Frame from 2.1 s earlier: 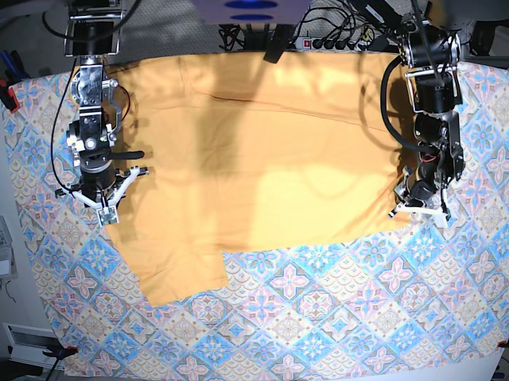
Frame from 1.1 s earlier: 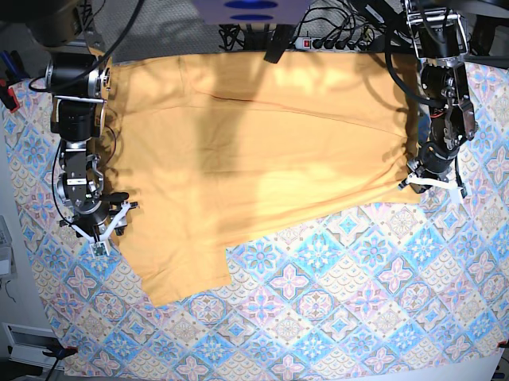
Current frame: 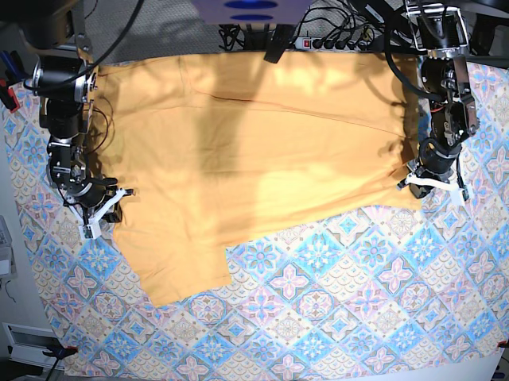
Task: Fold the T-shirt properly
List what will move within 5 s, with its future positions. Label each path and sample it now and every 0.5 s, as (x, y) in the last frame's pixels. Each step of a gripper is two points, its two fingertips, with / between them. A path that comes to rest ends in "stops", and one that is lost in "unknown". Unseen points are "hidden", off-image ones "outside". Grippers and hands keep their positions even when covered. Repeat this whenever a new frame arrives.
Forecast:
yellow T-shirt: (241, 152) (236, 150) (234, 140) (231, 130) (228, 128) (225, 126) stops
robot's left gripper: (409, 189)/(408, 190) (408, 189)/(407, 190) (409, 183)/(408, 184) (418, 163)/(417, 163) (414, 134)/(413, 135) (402, 106)/(401, 106) (405, 106)/(391, 111) (397, 133)/(385, 138) (387, 128)/(379, 131) stops
robot's right gripper: (122, 209)/(119, 209) (99, 225)/(99, 226) (93, 196)/(92, 196) (82, 182)/(81, 182) (82, 165)/(81, 165) (82, 165)/(81, 165) (82, 165)/(81, 166) (82, 171)/(81, 171) (80, 177)/(63, 180) (125, 212)/(106, 217) (135, 199)/(119, 203)

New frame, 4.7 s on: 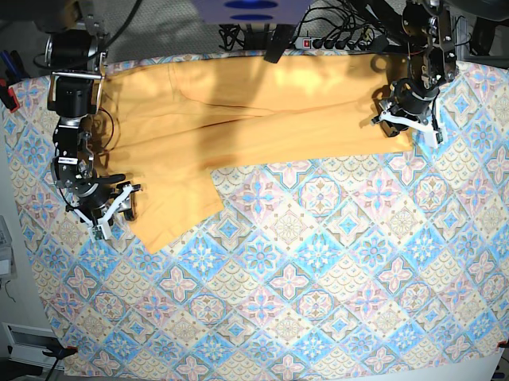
yellow T-shirt: (224, 125) (224, 125) (226, 121) (229, 117) (232, 114) stops
robot's left gripper: (386, 125)/(378, 128) (386, 125)/(378, 128) (386, 125)/(378, 128) (386, 126)/(378, 129) (386, 126)/(379, 130) (386, 129)/(379, 132) (387, 126)/(379, 130) (407, 131)/(393, 138) (405, 108)/(392, 116) stops
robot's right gripper: (132, 208)/(113, 213) (134, 203)/(130, 204) (109, 201)/(108, 201) (96, 160)/(95, 161) (100, 130)/(99, 130) (95, 119)/(94, 120) (92, 122)/(82, 126) (132, 135)/(117, 143) (156, 124)/(142, 133) stops

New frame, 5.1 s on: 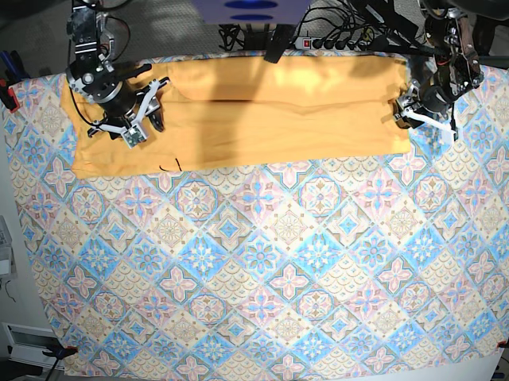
yellow T-shirt: (235, 113) (235, 113) (235, 113) (235, 113) (243, 121) (220, 122) (203, 123) (200, 123) (197, 122) stops
robot's left gripper: (406, 107)/(392, 113) (398, 108)/(382, 113) (381, 104)/(366, 108) (377, 106)/(375, 106) (397, 127)/(395, 128) (342, 136)/(339, 136) (276, 140)/(273, 140) (264, 134)/(261, 134) (250, 131)/(248, 131) (240, 125)/(233, 122) (264, 142)/(245, 134)
robot's right gripper: (155, 123)/(141, 132) (156, 127)/(141, 135) (155, 127)/(141, 135) (156, 121)/(142, 130) (153, 114)/(143, 119) (150, 113)/(149, 114) (157, 118)/(157, 119) stops

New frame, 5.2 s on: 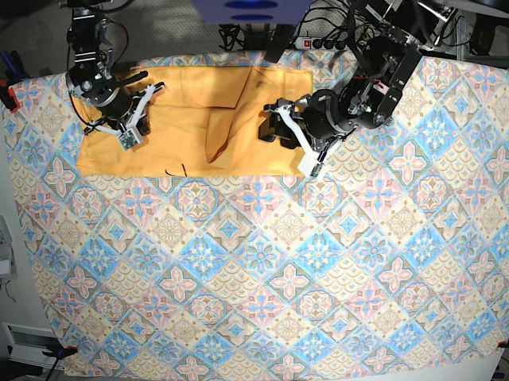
robot's left gripper: (279, 132)/(260, 124) (269, 100)/(252, 90) (246, 104)/(240, 102) (234, 128)/(229, 125) (259, 117)/(247, 110) (327, 129)/(314, 127) (333, 121)/(307, 121) (305, 114)/(280, 113) (297, 112)/(290, 112) (305, 114)/(290, 114) (306, 121)/(280, 122)

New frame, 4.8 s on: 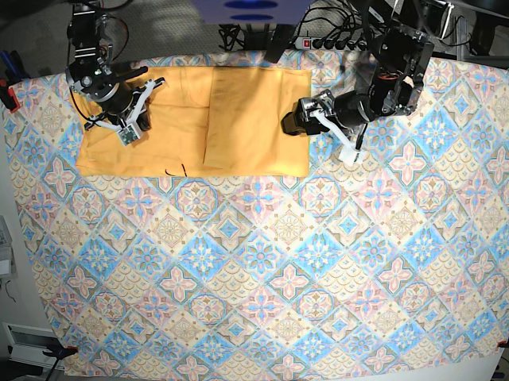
yellow T-shirt: (192, 121) (192, 121) (206, 121) (231, 121) (241, 123) (247, 124) (247, 124) (247, 124) (247, 124) (248, 123) (242, 130)
robot's left gripper: (314, 116)/(287, 117) (301, 124)/(276, 123) (293, 115)/(288, 115) (330, 121)/(326, 121) (345, 122)/(341, 122) (349, 123)/(344, 123) (350, 123)/(345, 123) (350, 123)/(345, 123) (350, 123)/(345, 123) (350, 123)/(345, 123) (338, 123)/(333, 124)
robot's right gripper: (143, 121)/(143, 121) (144, 121)/(143, 121) (144, 121)/(143, 121) (140, 132)/(135, 134) (136, 136)/(123, 141) (127, 138)/(108, 142) (140, 140)/(121, 142) (155, 128)/(137, 129) (156, 124)/(147, 124) (161, 125)/(160, 125) (166, 142)/(165, 143)

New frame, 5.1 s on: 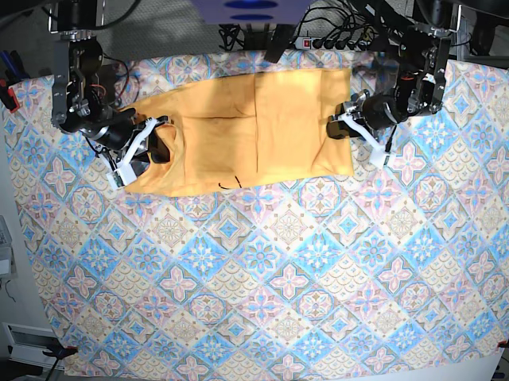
yellow T-shirt: (240, 133) (239, 141) (248, 143) (252, 143) (252, 142) (252, 142) (252, 142) (252, 143) (254, 145) (256, 145) (258, 145)
robot's left gripper: (330, 124)/(325, 124) (303, 134)/(299, 133) (293, 136)/(289, 136) (294, 139)/(289, 139) (294, 140)/(289, 139) (294, 140)/(289, 140) (294, 141)/(290, 140) (295, 141)/(290, 140) (294, 146)/(289, 145) stops
robot's right gripper: (167, 149)/(166, 149) (187, 155)/(186, 156) (243, 164)/(242, 165) (274, 152)/(273, 153) (282, 121)/(275, 132) (235, 173)/(221, 183) (200, 147)/(187, 158) (203, 138)/(189, 150) (210, 142)/(200, 150) (255, 136)/(254, 138) (277, 116)/(273, 129)

